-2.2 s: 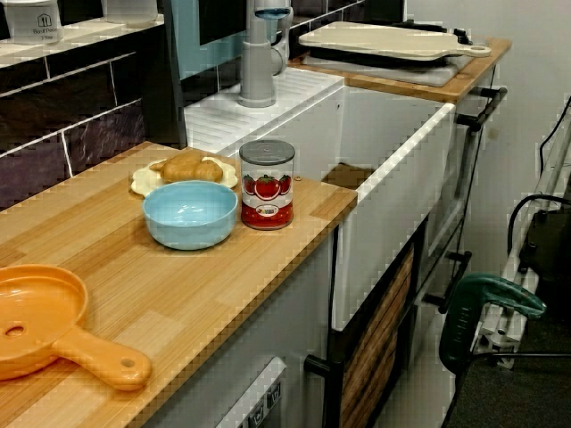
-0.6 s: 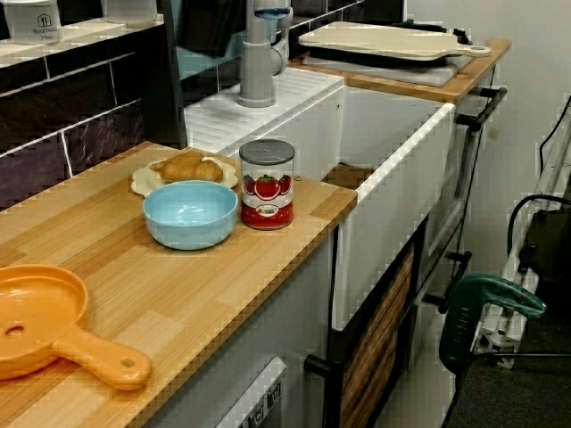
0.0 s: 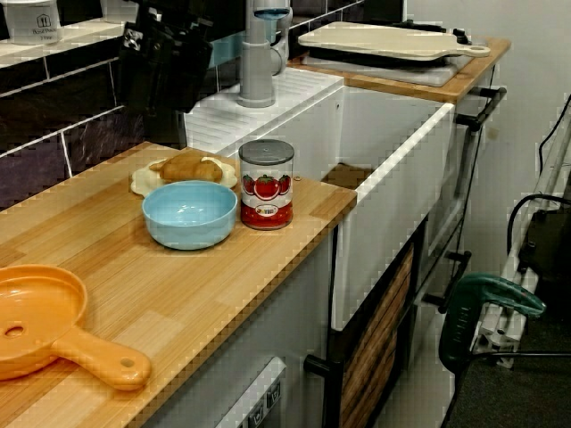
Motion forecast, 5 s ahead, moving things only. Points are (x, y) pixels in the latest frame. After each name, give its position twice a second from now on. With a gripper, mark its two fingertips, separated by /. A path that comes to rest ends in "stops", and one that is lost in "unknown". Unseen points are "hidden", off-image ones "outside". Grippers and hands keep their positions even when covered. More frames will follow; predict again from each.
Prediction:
tomato can: (267, 185) (267, 185) (267, 185) (267, 185) (267, 185) (267, 185) (267, 185) (267, 185) (267, 185) (262, 184) (253, 183)
black robot gripper: (136, 110)/(179, 109) (246, 76)/(282, 70) (343, 86)/(369, 74) (419, 161)/(432, 144) (429, 188)/(439, 168) (422, 203)/(431, 180) (411, 224)/(420, 199) (393, 256)/(404, 228) (364, 226)/(374, 206) (337, 205)/(347, 189) (313, 200)/(323, 186)

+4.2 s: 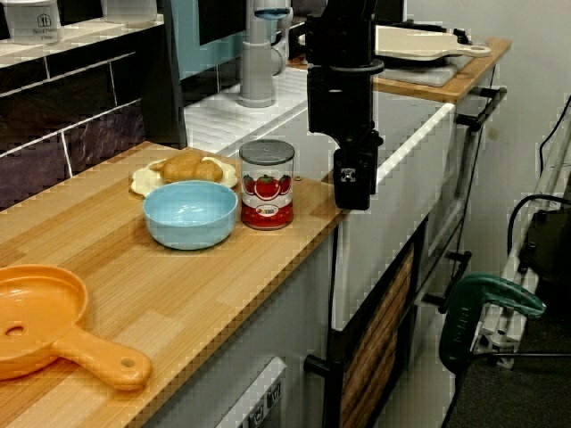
tomato can: (267, 185) (258, 183) (250, 182) (240, 181) (225, 182) (210, 182) (201, 183) (202, 182) (203, 182) (224, 177) (242, 171)
light blue bowl: (190, 214) (186, 214) (181, 215) (175, 215) (162, 218) (149, 220) (142, 221) stops
black robot gripper: (352, 208)/(361, 192) (328, 203)/(337, 188) (304, 198)/(313, 184) (280, 198)/(289, 184) (259, 215)/(269, 201) (238, 233)/(248, 217) (213, 239)/(223, 224) (180, 229)/(190, 214) (148, 218)/(158, 205) (175, 203)/(186, 191) (204, 189)/(214, 179)

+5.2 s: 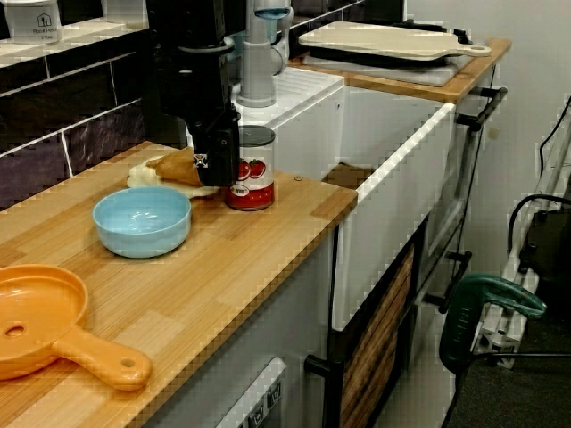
tomato can: (248, 168) (255, 164) (262, 160) (267, 156) stops
black robot gripper: (216, 185)/(225, 175) (240, 183)/(248, 173) (263, 182)/(270, 172) (263, 180)/(270, 170) (275, 197)/(285, 182) (308, 245)/(323, 217) (320, 225)/(339, 201) (327, 189)/(350, 172) (334, 153)/(360, 144) (311, 149)/(337, 139) (293, 153)/(315, 145)

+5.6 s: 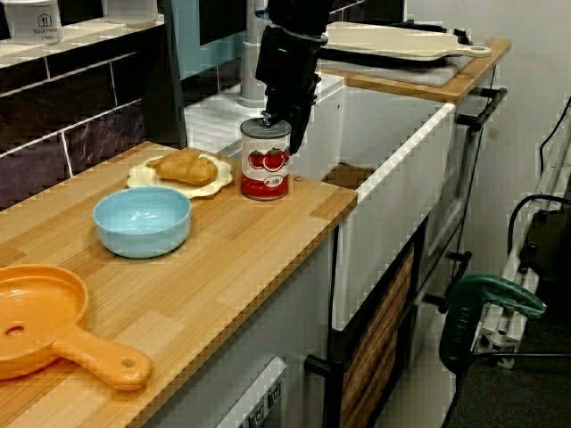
tomato can: (265, 159) (249, 174) (229, 196) (202, 225) (174, 255) (152, 280) (149, 282) stops
light blue bowl: (142, 221) (142, 221) (140, 222) (134, 223) (129, 224) stops
black robot gripper: (270, 159)/(289, 152) (253, 172)/(273, 160) (233, 192)/(255, 176) (209, 221)/(233, 204) (186, 250)/(211, 232) (166, 268)/(193, 250) (162, 243)/(188, 222) (153, 223)/(187, 203) (140, 206)/(189, 188) (131, 196)/(193, 181) (141, 216)/(201, 203)

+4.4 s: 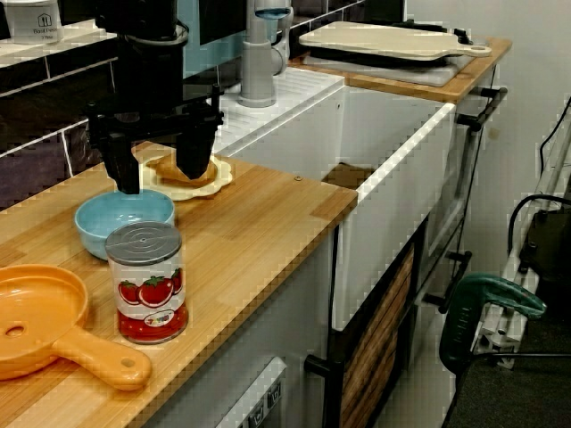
light blue bowl: (125, 225) (125, 225) (133, 225) (152, 225) (171, 226) (216, 214) (261, 203) (277, 198) (274, 197) stops
black robot gripper: (129, 192)/(191, 177) (139, 212)/(199, 198) (156, 224)/(208, 213) (181, 223)/(216, 215) (207, 222)/(224, 218) (249, 212)/(266, 208) (291, 201)/(307, 198) (299, 196)/(320, 189) (285, 195)/(312, 179) (272, 193)/(305, 170) (255, 204)/(292, 177)

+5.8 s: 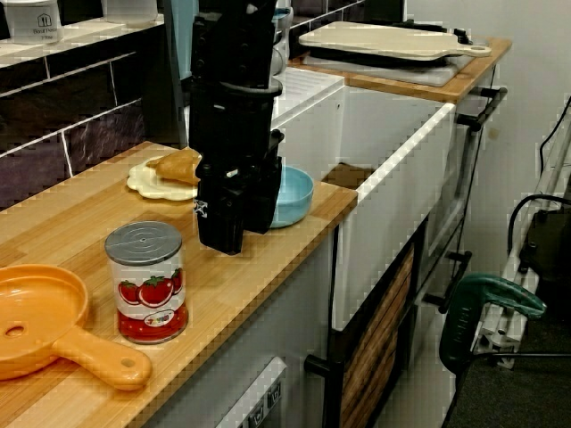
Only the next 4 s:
light blue bowl: (269, 196) (278, 188) (287, 180) (296, 172) (302, 167) stops
black robot gripper: (220, 251)/(255, 231) (231, 238)/(256, 222) (241, 225)/(258, 214) (249, 214)/(258, 206) (245, 212)/(257, 204) (238, 182)/(266, 166) (247, 159)/(283, 138) (280, 147)/(313, 128) (288, 151)/(317, 133)

